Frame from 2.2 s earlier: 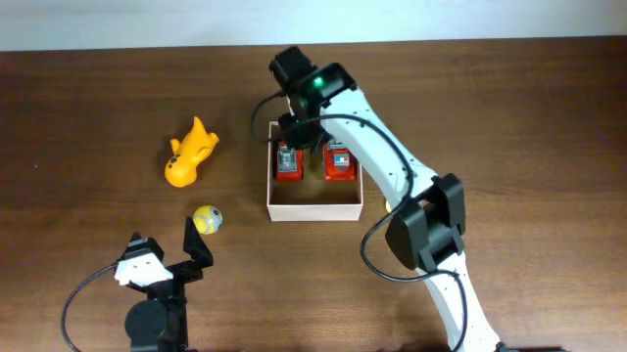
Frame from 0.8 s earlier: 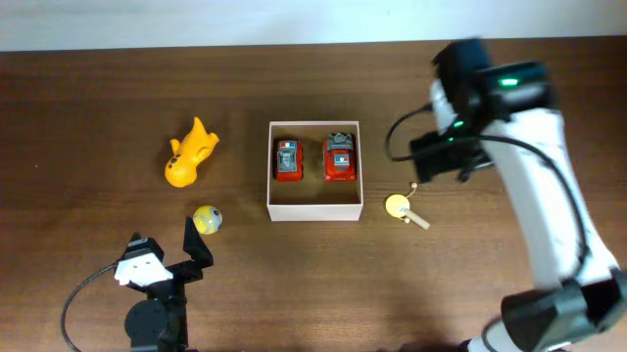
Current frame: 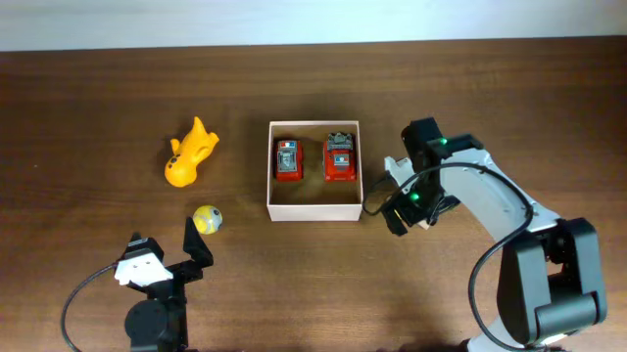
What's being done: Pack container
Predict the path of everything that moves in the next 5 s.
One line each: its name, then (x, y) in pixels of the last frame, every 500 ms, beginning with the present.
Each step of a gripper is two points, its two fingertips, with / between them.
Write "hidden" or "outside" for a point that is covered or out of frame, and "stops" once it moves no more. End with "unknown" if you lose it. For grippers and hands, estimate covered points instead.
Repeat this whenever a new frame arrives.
yellow rattle drum with wooden handle: (405, 209) (405, 209) (405, 209) (405, 209) (405, 209) (405, 207) (399, 207) (398, 207) (404, 204) (408, 187) (410, 149)
robot's right gripper: (393, 230)/(429, 211) (408, 229)/(442, 205) (409, 221)/(437, 202) (405, 226)/(429, 211) (409, 222)/(422, 214) (407, 221)/(417, 217) (394, 224)/(403, 222) (403, 222)/(411, 220) (411, 219)/(415, 218) (411, 216)/(414, 215) (414, 163)/(416, 163)

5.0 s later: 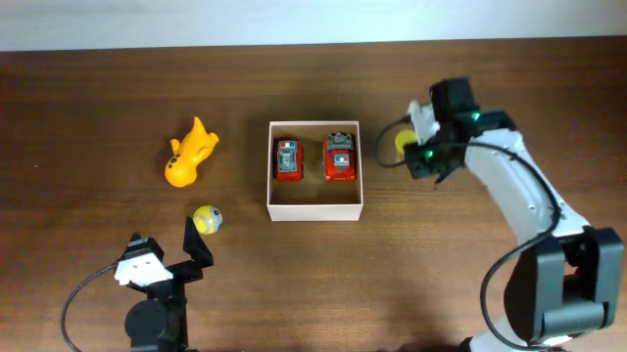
yellow rattle drum with wooden handle: (410, 149) (357, 122) (319, 114) (310, 127) (309, 131) (310, 143) (312, 158) stops
robot's right gripper: (414, 163)/(416, 163) (383, 119)/(384, 119) (322, 130)/(323, 129) (314, 147)/(316, 147) (314, 150)/(316, 150) (304, 153)/(324, 148) (298, 149)/(325, 143) (327, 96)/(376, 87) (474, 75)/(528, 81) (517, 77)/(570, 91) (515, 76)/(568, 92)

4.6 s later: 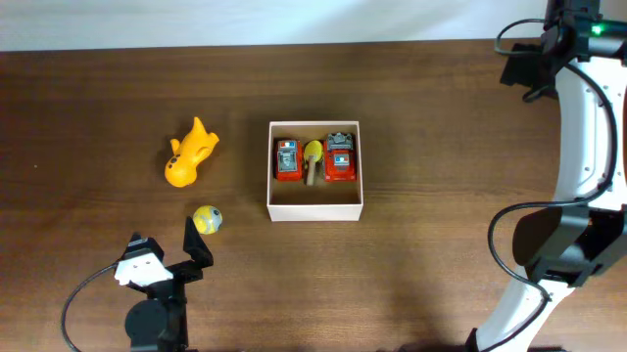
orange rubber animal toy: (190, 154) (190, 154) (190, 154) (190, 154) (190, 155) (191, 156) (194, 158) (199, 143) (220, 90) (291, 140) (300, 162)
robot's left gripper: (138, 234)/(187, 219) (143, 227)/(193, 216) (119, 177)/(180, 171) (171, 173)/(219, 169) (161, 135)/(205, 153) (173, 139)/(211, 159) (187, 157)/(202, 165) (193, 137)/(206, 144) (223, 69)/(238, 80) (292, 126)/(304, 143) (301, 145)/(316, 167)

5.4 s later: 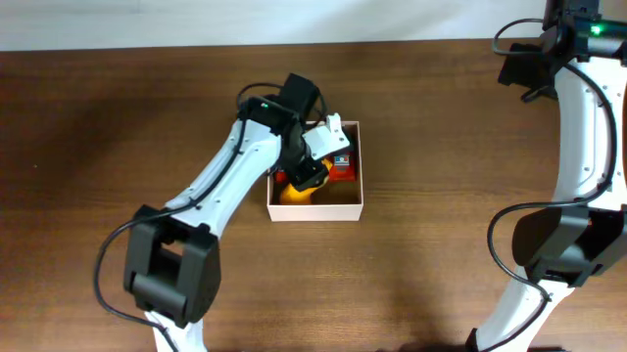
orange rubber animal toy: (305, 182) (312, 187) (313, 185) (313, 184) (314, 186) (314, 188) (315, 191) stops
robot's left gripper: (311, 166)/(321, 185) (325, 177)/(334, 198) (341, 172)/(347, 190) (331, 124)/(340, 146) (304, 123)/(315, 143) (307, 144)/(317, 163) (336, 162)/(344, 183) (333, 151)/(342, 173) (311, 137)/(324, 164) (304, 142)/(317, 167) (319, 153)/(330, 179)

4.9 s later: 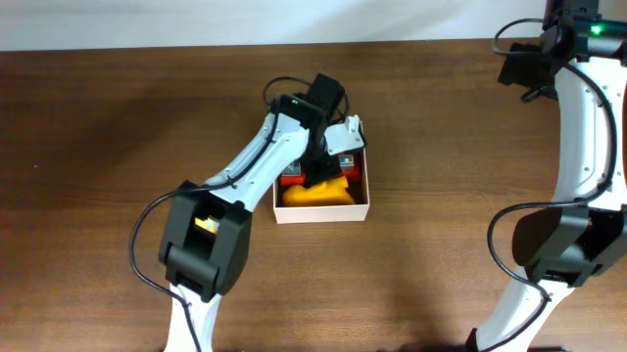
yellow and grey ball: (207, 219) (207, 219) (207, 219) (207, 219) (207, 219) (203, 222) (199, 229) (197, 228) (197, 227) (199, 227) (202, 219)
robot's left gripper: (317, 151)/(328, 177) (321, 143)/(332, 170) (320, 99)/(337, 130) (206, 121)/(253, 139) (195, 193)/(242, 199) (193, 216)/(238, 219) (185, 223)/(230, 226) (178, 233)/(223, 237) (180, 225)/(223, 229) (184, 237)/(218, 240) (191, 231)/(215, 233)

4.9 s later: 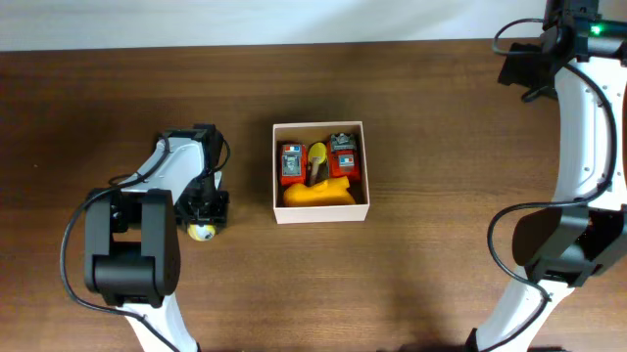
yellow and grey ball: (202, 227) (203, 188) (205, 149) (244, 130) (288, 166) (286, 183) (287, 192) stops
robot's left gripper: (190, 232)/(215, 233) (194, 228)/(217, 229) (197, 153)/(221, 153) (236, 125)/(260, 132) (282, 154)/(303, 169) (281, 177)/(300, 191) (278, 180)/(306, 202) (283, 169)/(311, 191) (278, 167)/(308, 189) (265, 185)/(294, 208) (284, 179)/(311, 199)

